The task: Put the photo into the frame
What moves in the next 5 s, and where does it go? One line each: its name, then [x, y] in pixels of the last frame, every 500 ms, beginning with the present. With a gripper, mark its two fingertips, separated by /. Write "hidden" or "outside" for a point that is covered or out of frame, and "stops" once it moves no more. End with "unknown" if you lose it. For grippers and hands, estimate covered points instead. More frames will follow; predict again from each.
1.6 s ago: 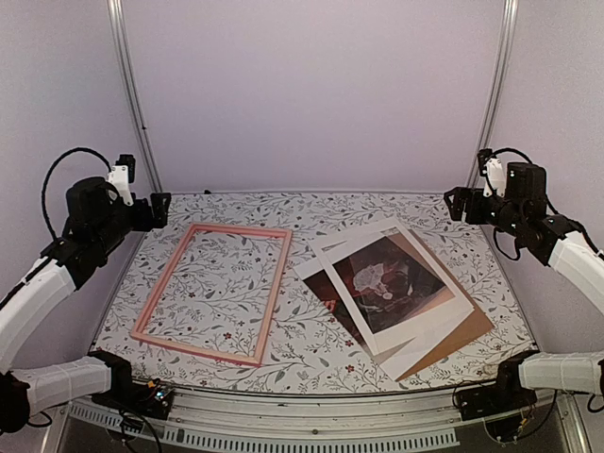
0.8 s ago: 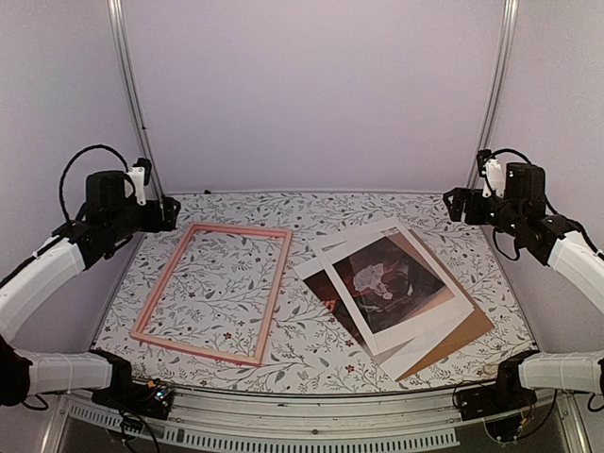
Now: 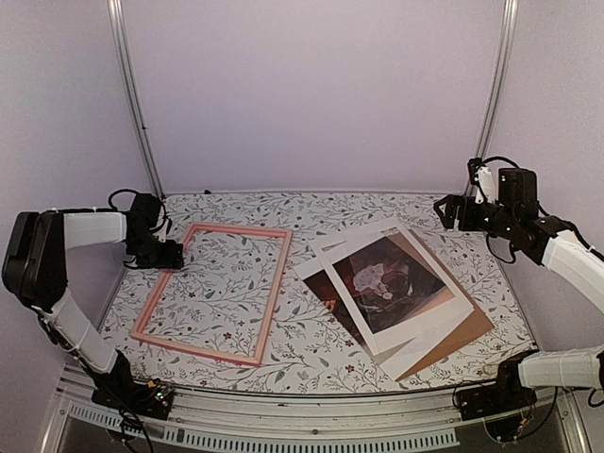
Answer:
pink wooden picture frame: [218, 288] [228, 288] [239, 289] [256, 287] stops
robot's left gripper: [157, 265]/[183, 265] [156, 277]/[174, 275] [178, 280]/[188, 279] [193, 277]/[206, 274] [193, 236]/[219, 232] [290, 276]/[315, 279] [341, 291]/[365, 293] [344, 292]/[369, 293] [338, 286]/[365, 286] stops
robot's right gripper: [434, 206]/[465, 207] [430, 207]/[459, 209] [432, 217]/[462, 221] [448, 249]/[478, 256] [453, 262]/[478, 274] [446, 267]/[461, 277] [443, 276]/[454, 285] [443, 275]/[453, 284] [441, 269]/[450, 278] [438, 267]/[445, 276] [435, 269]/[441, 278]

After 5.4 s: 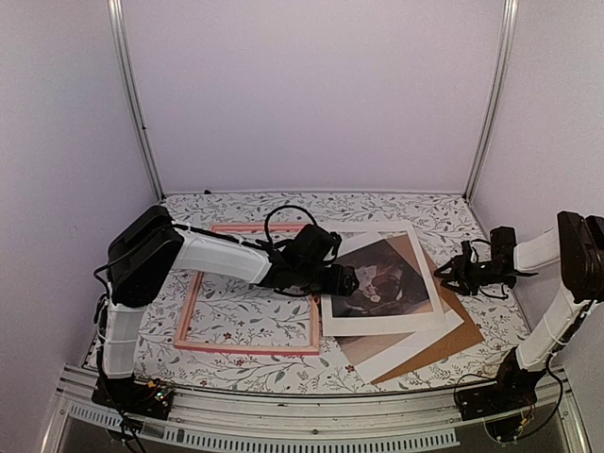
robot's right gripper: [435, 273]/[442, 282] [432, 272]/[440, 282] [432, 271]/[440, 281] [431, 267]/[439, 277] [431, 240]/[440, 251] [426, 241]/[434, 252] [423, 242]/[428, 253] stops

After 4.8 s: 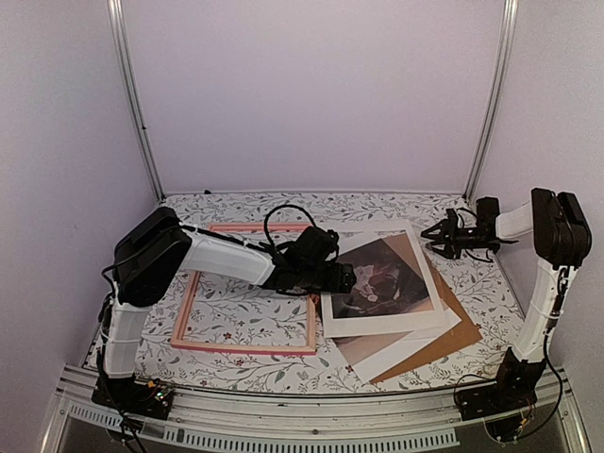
white mat border: [379, 277] [375, 281] [372, 283] [376, 277] [363, 256] [367, 257] [374, 258] [376, 258] [376, 260] stops
clear plastic sheet: [380, 277] [378, 283] [375, 286] [379, 270] [372, 237] [374, 233] [380, 234] [383, 234] [387, 234] [391, 232] [384, 212]
robot's left gripper: [325, 278]/[353, 280] [323, 279]/[352, 281] [320, 279]/[348, 281] [300, 241]/[328, 244] [288, 230]/[310, 235] [291, 242]/[313, 245] [306, 254]/[326, 254] [323, 261]/[337, 258] [334, 256]/[335, 256] [327, 262]/[329, 261] [308, 249]/[328, 246]
robot's right gripper: [422, 234]/[426, 246] [424, 245]/[428, 254] [425, 253]/[425, 253] [429, 219]/[429, 219] [420, 186]/[420, 186] [426, 187]/[427, 187] [430, 185]/[431, 185] [433, 184]/[433, 184] [440, 184]/[440, 185] [453, 184]/[453, 184] [443, 166]/[443, 166]

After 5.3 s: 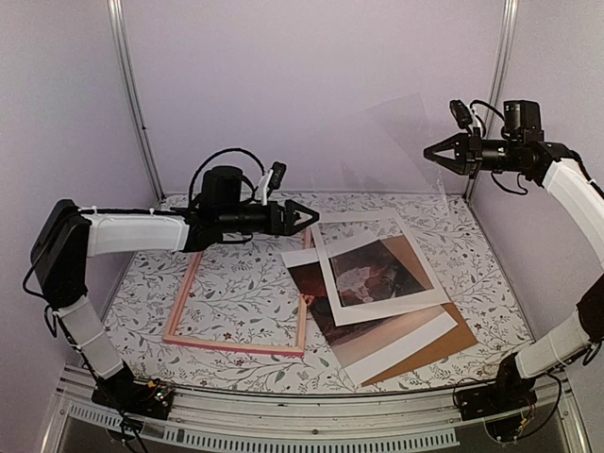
white mat border: [374, 264] [374, 264] [374, 264] [374, 264] [374, 264] [374, 264] [374, 264] [388, 259] [402, 253] [410, 250] [410, 249]
photo print with white margins: [366, 297] [366, 297] [366, 297] [366, 297] [366, 297] [366, 297] [366, 297] [380, 291] [394, 285] [402, 282] [402, 282]
brown backing board: [387, 305] [387, 305] [387, 305] [387, 305] [387, 305] [387, 305] [387, 305] [395, 303] [404, 300] [409, 299] [409, 299]
clear plastic sheet: [375, 193] [352, 184] [349, 184] [333, 187] [286, 203] [224, 207] [202, 208] [208, 209] [215, 211] stops
robot's left gripper: [297, 216]/[317, 217] [283, 215]/[296, 219] [294, 209]/[296, 212] [280, 204]/[280, 204] [255, 204]/[255, 204] [189, 193]/[189, 193] [168, 200]/[168, 200] [166, 190]/[166, 190] [178, 199]/[178, 199] [188, 206]/[188, 206] [184, 201]/[184, 201]
robot's right gripper: [425, 154]/[425, 154] [409, 139]/[409, 139] [407, 141]/[407, 141] [398, 153]/[398, 153] [392, 170]/[401, 180] [335, 257]/[355, 254] [302, 313]/[325, 298] [313, 317]/[336, 300] [332, 291]/[357, 280] [328, 273]/[353, 267] [297, 276]/[318, 275]

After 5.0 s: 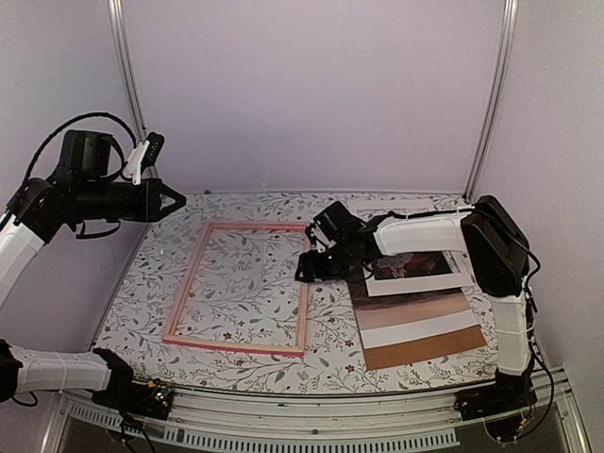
pink wooden picture frame: [244, 286] [248, 285] [263, 286] [277, 288] stops
clear plastic sheet: [216, 210] [222, 211] [226, 214] [232, 219] [248, 226] [268, 244] [281, 271] [279, 284] stops
robot's left gripper: [184, 201]/[184, 201] [191, 205]/[191, 205] [192, 205]/[192, 205] [200, 212]/[200, 212] [217, 221]/[217, 221] [240, 229]/[240, 229] [249, 252]/[249, 252] [248, 268]/[248, 268] [244, 264]/[244, 264] [239, 262]/[239, 262] [239, 263]/[239, 263]
robot's right gripper: [297, 278]/[318, 277] [305, 282]/[318, 281] [327, 279]/[338, 278] [329, 276]/[347, 275] [346, 249]/[369, 250] [388, 225]/[411, 227] [388, 235]/[410, 237] [385, 238]/[407, 239] [382, 243]/[404, 245] [380, 245]/[401, 247] [378, 247]/[400, 249]

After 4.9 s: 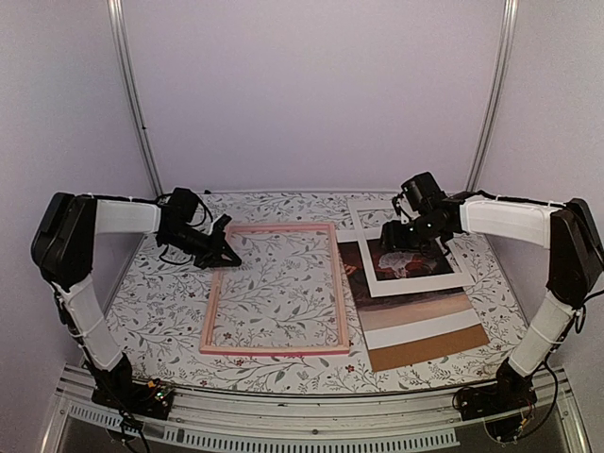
robot's right gripper: [378, 247]/[400, 248] [378, 248]/[399, 250] [378, 249]/[399, 250] [375, 250]/[396, 251] [373, 253]/[395, 253] [373, 253]/[394, 254] [372, 255]/[393, 255] [372, 255]/[393, 256] [371, 256]/[392, 256] [367, 258]/[388, 257] [326, 259]/[347, 256]

